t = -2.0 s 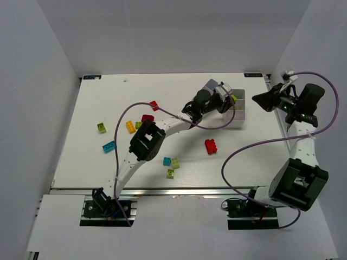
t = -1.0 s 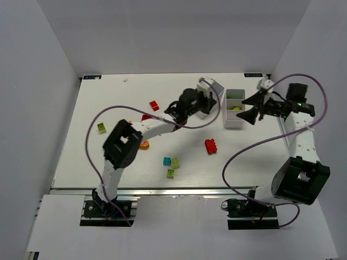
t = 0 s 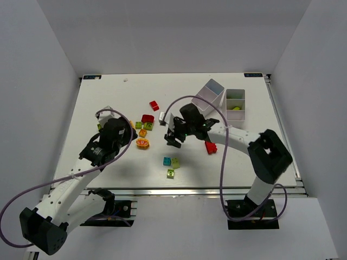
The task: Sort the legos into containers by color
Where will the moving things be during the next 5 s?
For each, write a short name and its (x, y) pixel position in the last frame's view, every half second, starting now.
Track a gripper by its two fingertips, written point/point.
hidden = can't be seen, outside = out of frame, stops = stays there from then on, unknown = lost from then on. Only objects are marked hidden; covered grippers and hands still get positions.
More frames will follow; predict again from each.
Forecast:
lime green square brick: (148, 126) (148, 126) (148, 126) (148, 126) (148, 126) (148, 126) (148, 126) (148, 126) (148, 126) (151, 125) (174, 115)
red rounded brick: (147, 119) (147, 119) (148, 118) (151, 117) (157, 118) (157, 118) (157, 116) stops
robot's left gripper: (122, 136)/(134, 130) (115, 143)/(127, 135) (113, 145)/(125, 137) (114, 144)/(126, 136) (115, 144)/(127, 137) (115, 145)/(127, 138) (115, 148)/(127, 140) (115, 148)/(127, 140) (115, 147)/(127, 140) (115, 146)/(128, 139) (115, 140)/(127, 131)
robot's right gripper: (167, 144)/(170, 132) (153, 133)/(156, 123) (148, 129)/(151, 121) (152, 130)/(156, 119) (155, 134)/(159, 121) (155, 129)/(156, 123) (156, 137)/(156, 128) (153, 131)/(155, 119) (147, 128)/(149, 121) (152, 128)/(153, 123) (180, 116)/(181, 110)

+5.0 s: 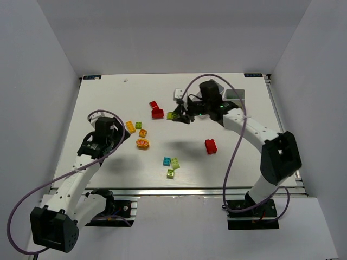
lime green square brick: (172, 116) (219, 98) (240, 99) (238, 102) (234, 104) (231, 106) (232, 109) hidden hidden hidden hidden
small lime green brick: hidden hidden hidden hidden hidden hidden hidden (101, 127) (101, 128) hidden (144, 116)
flat lime green brick: hidden hidden hidden hidden hidden hidden hidden (102, 129) (102, 129) (108, 128) (141, 118)
robot's left gripper: (115, 141)/(127, 132) (118, 136)/(128, 127) (117, 139)/(127, 130) (116, 140)/(126, 131) (116, 140)/(126, 131) (114, 138)/(124, 128) (99, 133)/(111, 123) (91, 131)/(105, 126) (97, 132)/(103, 130) (108, 128)/(114, 125) (147, 119)/(149, 120)
robot's right gripper: (173, 119)/(173, 112) (221, 100)/(224, 94) (240, 105)/(242, 99) (239, 104)/(241, 98) (235, 107)/(237, 99) (234, 108)/(237, 99) (220, 101)/(221, 97) (212, 113)/(215, 107) (212, 114)/(215, 107) (207, 119)/(209, 112) (175, 127)/(176, 122)

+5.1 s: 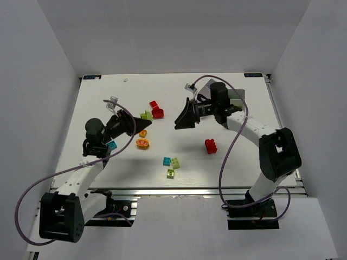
small lime green brick: (144, 116) (151, 121) (154, 122) (154, 122) (156, 123) (155, 124) (153, 123) (153, 120) (153, 119) (156, 118) (176, 113)
flat lime green brick: (149, 116) (157, 121) (159, 121) (160, 122) (161, 123) (166, 122) (183, 117) (214, 113) (237, 114) (235, 115) (232, 118)
robot's left gripper: (148, 120)/(150, 121) (156, 125)/(158, 127) (159, 126)/(160, 128) (159, 126)/(161, 129) (158, 125)/(161, 129) (159, 125)/(160, 127) (153, 123)/(156, 125) (154, 121)/(157, 122) (155, 119)/(157, 120) (157, 119)/(159, 120) (178, 115)/(181, 115)
robot's right gripper: (174, 127)/(174, 123) (166, 120)/(163, 117) (157, 122)/(155, 117) (156, 122)/(155, 119) (158, 122)/(157, 120) (160, 123)/(158, 121) (181, 114)/(182, 111) (226, 116)/(232, 115) (236, 113)/(243, 113) (232, 111)/(242, 111) (232, 108)/(248, 106)

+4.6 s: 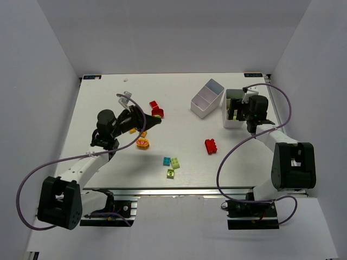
small lime green brick: (157, 118) (183, 111) hidden hidden (234, 102) hidden (232, 108) hidden (232, 108) stops
robot's left gripper: (158, 119)/(161, 120) (182, 113)/(185, 114) (215, 101)/(220, 102) (227, 101)/(232, 103) (231, 95)/(236, 97) (229, 99)/(238, 104) (231, 100)/(233, 100) (174, 87)/(189, 86) (124, 131)/(138, 124) (115, 145)/(124, 139) (111, 151)/(119, 143)
robot's right gripper: (229, 111)/(244, 110) (234, 107)/(248, 104) (246, 105)/(246, 105) (248, 106)/(248, 106) (247, 109)/(247, 109) (248, 110)/(248, 110) (244, 112)/(247, 111) (210, 141)/(210, 126) (181, 164)/(179, 149) (163, 144)/(169, 131) (140, 129)/(143, 116)

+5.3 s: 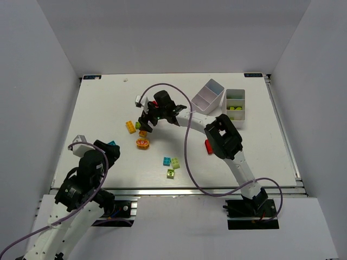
small lime green brick: (138, 125) (138, 125) hidden hidden (145, 131) (196, 111) hidden hidden (233, 103) (231, 108) (231, 108)
small orange square brick: (143, 133) (143, 133) (147, 134) (147, 134) (149, 137) stops
robot's left gripper: (109, 154)/(118, 146) (108, 157)/(118, 148) (109, 156)/(118, 146) (108, 156)/(118, 146) (108, 155)/(118, 146) (124, 150)/(134, 142) (139, 144)/(150, 139) (139, 144)/(149, 138) (140, 146)/(150, 140) (149, 144)/(151, 143) (148, 148)/(154, 146)
robot's right gripper: (139, 129)/(143, 116) (135, 127)/(139, 114) (138, 128)/(140, 117) (138, 127)/(138, 121) (144, 132)/(143, 127) (192, 108)/(195, 103) (232, 110)/(238, 109) (235, 104)/(241, 104) (232, 101)/(241, 102) (222, 107)/(233, 99) (200, 172)/(193, 159)

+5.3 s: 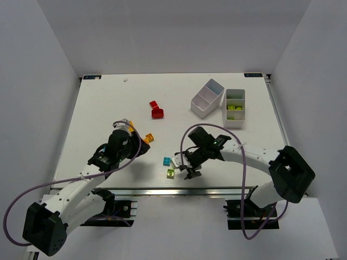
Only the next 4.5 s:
small lime green brick: (170, 174) (170, 174) (170, 174) (184, 143) (221, 122) hidden hidden (235, 117) hidden (237, 119)
robot's left gripper: (141, 149)/(149, 146) (132, 150)/(141, 146) (132, 151)/(141, 147) (133, 151)/(142, 147) (137, 149)/(145, 145) stops
robot's right gripper: (184, 179)/(177, 166) (170, 179)/(166, 167) (170, 176)/(168, 169) (174, 157)/(174, 151) (228, 121)/(233, 119) (235, 119)/(241, 118) (235, 114)/(241, 113) (234, 114)/(242, 113) (210, 139)/(212, 123) (177, 168)/(180, 153)

